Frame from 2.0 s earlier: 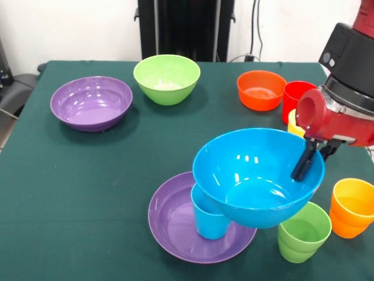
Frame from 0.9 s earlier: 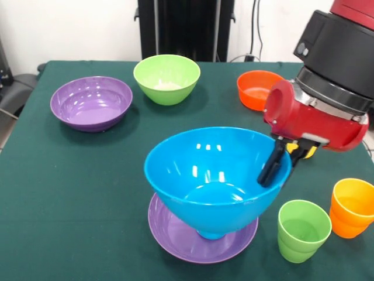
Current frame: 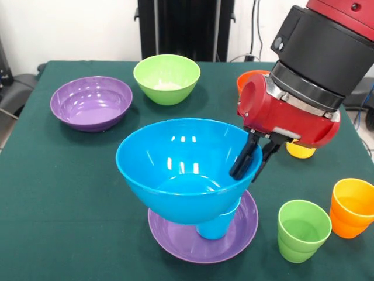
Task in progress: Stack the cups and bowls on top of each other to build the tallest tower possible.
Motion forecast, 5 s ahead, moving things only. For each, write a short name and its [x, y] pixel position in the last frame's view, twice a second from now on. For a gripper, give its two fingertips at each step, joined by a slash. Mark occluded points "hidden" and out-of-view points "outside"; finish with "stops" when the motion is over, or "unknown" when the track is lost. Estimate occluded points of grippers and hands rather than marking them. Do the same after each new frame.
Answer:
blue bowl: [189, 170] [184, 167] [179, 160] [184, 152] [196, 144] [204, 139] [208, 138] [207, 134] [204, 131] [209, 130] [219, 134]
gripper: [245, 182]/[245, 182] [235, 178]/[235, 178] [227, 172]/[227, 172] [226, 163]/[226, 163] [241, 154]/[241, 154] [253, 149]/[253, 149] [255, 148]/[255, 148] [251, 144]/[251, 144] [248, 139]/[248, 139] [252, 139]/[252, 139] [260, 141]/[260, 141]

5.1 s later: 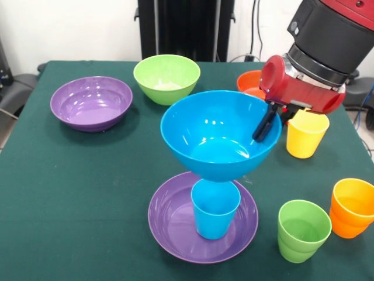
blue bowl: [221, 135] [226, 143] [225, 155] [224, 162] [225, 165] [228, 171] [229, 173] [225, 172] [220, 172] [216, 172] [211, 169]
gripper: [264, 143]/[264, 143] [269, 151]/[269, 151] [265, 161]/[265, 161] [264, 168]/[264, 168] [264, 170]/[264, 170] [268, 177]/[268, 177] [271, 179]/[271, 179] [266, 178]/[266, 178] [262, 178]/[262, 178] [259, 178]/[259, 178] [255, 177]/[255, 177]

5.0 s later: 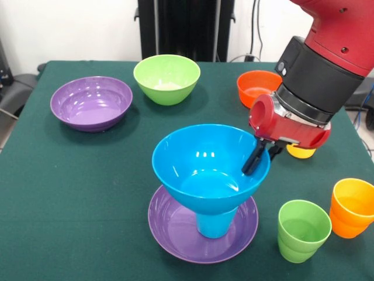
blue bowl: [211, 169] [210, 163] [209, 155] [211, 151] [213, 149] [213, 149] [213, 149] [213, 150] [214, 150] [216, 152] [218, 155]
gripper: [254, 177]/[254, 177] [251, 170]/[251, 170] [246, 163]/[246, 163] [248, 159]/[248, 159] [248, 158]/[248, 158] [248, 158]/[248, 158] [248, 158]/[248, 158] [249, 158]/[249, 158] [250, 158]/[250, 158] [252, 159]/[252, 159] [253, 161]/[253, 161]

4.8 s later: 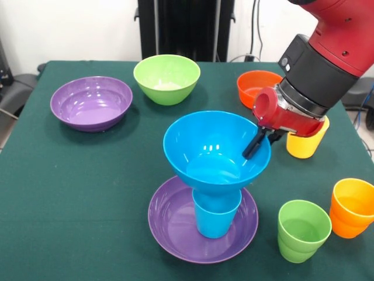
blue bowl: [217, 153] [220, 158] [222, 162] [223, 165] [223, 165] [227, 168] [238, 176] [239, 177] [239, 179] [241, 183] [244, 186]
gripper: [252, 160]/[252, 160] [255, 164]/[255, 164] [257, 169]/[257, 169] [258, 170]/[258, 170] [258, 171]/[258, 171] [260, 173]/[260, 173] [273, 180]/[273, 180] [277, 183]/[277, 183] [276, 184]/[276, 184] [277, 188]/[277, 188] [281, 192]/[281, 192]

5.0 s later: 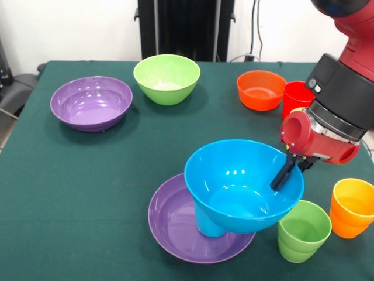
blue bowl: [244, 186] [240, 184] [237, 181] [229, 175] [227, 173] [224, 172] [217, 168] [209, 160] [207, 150] [208, 148] [210, 148]
gripper: [281, 192]/[281, 192] [277, 189]/[277, 189] [272, 187]/[272, 187] [265, 182]/[265, 182] [263, 182]/[263, 182] [261, 181]/[261, 181] [251, 176]/[251, 176] [244, 167]/[244, 167] [242, 160]/[242, 160] [244, 158]/[244, 158] [245, 158]/[245, 158]

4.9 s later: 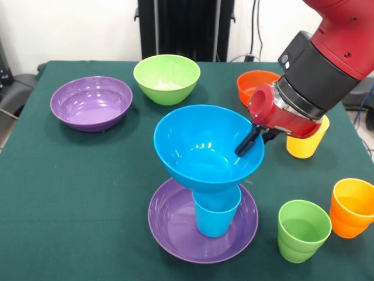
blue bowl: [209, 148] [213, 149] [216, 151] [218, 151] [221, 153] [226, 156] [230, 162] [230, 168] [221, 170] stops
gripper: [245, 158]/[245, 158] [247, 158]/[247, 158] [251, 159]/[251, 159] [253, 159]/[253, 159] [256, 160]/[256, 160] [260, 162]/[260, 162] [270, 170]/[270, 170] [272, 175]/[272, 175] [260, 177]/[260, 177] [257, 177]/[257, 177] [269, 178]/[248, 174]

